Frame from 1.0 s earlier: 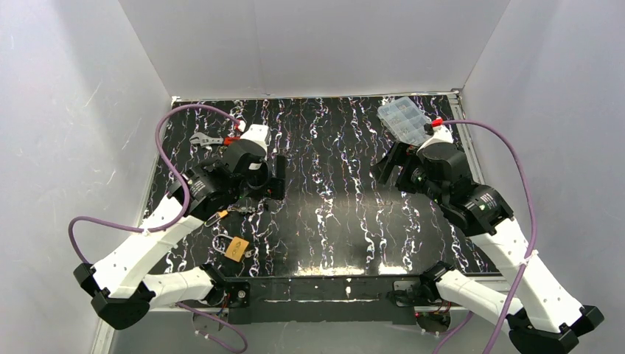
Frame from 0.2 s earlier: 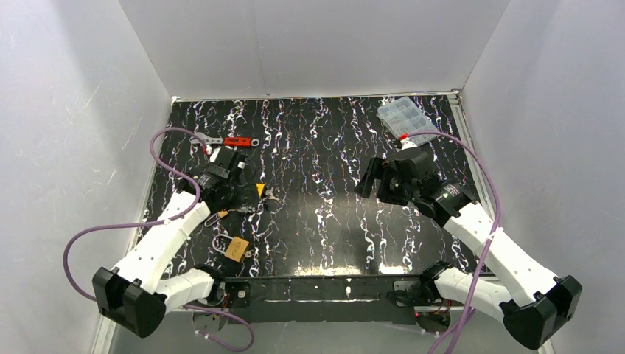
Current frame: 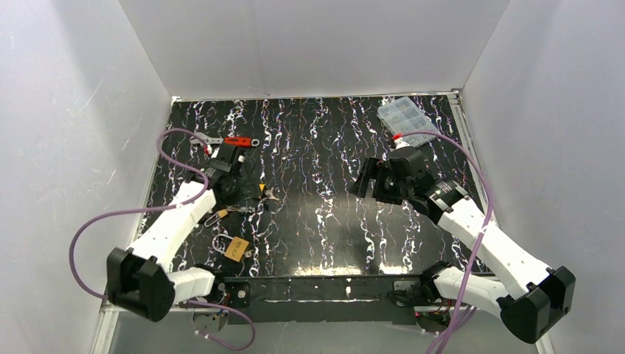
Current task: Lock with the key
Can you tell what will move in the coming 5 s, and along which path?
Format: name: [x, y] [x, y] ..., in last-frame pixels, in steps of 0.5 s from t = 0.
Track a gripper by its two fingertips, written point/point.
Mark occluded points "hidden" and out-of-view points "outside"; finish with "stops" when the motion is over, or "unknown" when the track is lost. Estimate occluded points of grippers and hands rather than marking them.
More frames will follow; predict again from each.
yellow padlock: [257, 190] [257, 190] [257, 190] [257, 192] [262, 195] [274, 192] [283, 191] [285, 190] [286, 186] [294, 182] [318, 178]
black-headed keys on ring: [269, 199] [269, 199] [269, 199] [269, 200] [274, 202] [286, 200] [296, 199] [299, 198] [301, 195] [311, 191] [339, 189]
robot's left gripper: [228, 205]/[256, 196] [242, 188]/[262, 182] [251, 189]/[266, 185] [255, 193]/[265, 191] [263, 192]/[273, 188] [281, 192]/[291, 186] [287, 192]/[296, 185] [288, 191]/[296, 183] [285, 187]/[293, 180] [278, 177]/[297, 168] [286, 178]/[298, 180]
robot's right gripper: [351, 189]/[375, 195] [348, 186]/[372, 191] [348, 189]/[371, 193] [342, 191]/[364, 195] [314, 192]/[332, 191] [294, 188]/[311, 187] [287, 189]/[302, 188] [286, 187]/[295, 187] [289, 186]/[290, 186] [309, 176]/[313, 177] [331, 178]/[332, 177]

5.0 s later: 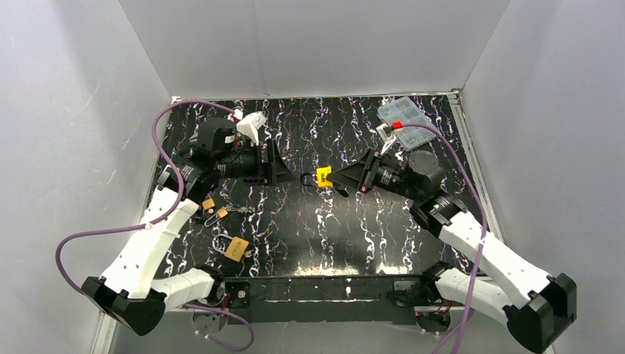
robot's left gripper: [280, 177]/[295, 179] [292, 179]/[298, 183] [303, 176]/[306, 179] [307, 178]/[308, 179] [311, 177]/[311, 178] [313, 177]/[313, 177] [311, 182]/[311, 182] [311, 188]/[312, 188] stops
robot's right gripper: [328, 175]/[330, 175] [335, 180]/[336, 179] [334, 174]/[335, 173] [333, 170]/[334, 170] [333, 171]/[334, 170] [332, 172]/[333, 169] [326, 175]/[327, 173] [321, 183]/[321, 180] [320, 184]/[321, 181] [344, 191]/[343, 177] [348, 196]/[342, 180]

